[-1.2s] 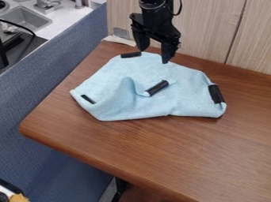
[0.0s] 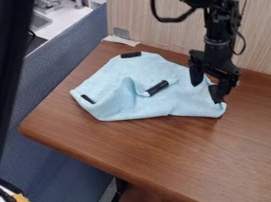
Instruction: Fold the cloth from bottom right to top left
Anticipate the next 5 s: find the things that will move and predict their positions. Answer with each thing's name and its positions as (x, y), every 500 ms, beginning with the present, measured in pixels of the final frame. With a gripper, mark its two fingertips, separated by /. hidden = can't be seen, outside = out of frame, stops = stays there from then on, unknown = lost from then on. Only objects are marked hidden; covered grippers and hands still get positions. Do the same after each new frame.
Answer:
light blue cloth with black tape: (145, 88) (145, 88) (145, 88) (143, 88) (141, 87) (134, 88) (125, 90) (118, 92) (115, 93) (112, 93) (111, 94)
black robot gripper: (194, 86)/(218, 99) (201, 94)/(222, 106) (205, 98)/(220, 107) (207, 93)/(216, 97) (205, 79)/(212, 82) (178, 73)/(185, 77) (136, 78)/(142, 80) (101, 82)/(107, 85) (92, 85)/(103, 93) (83, 87)/(99, 101) (92, 65)/(109, 82)

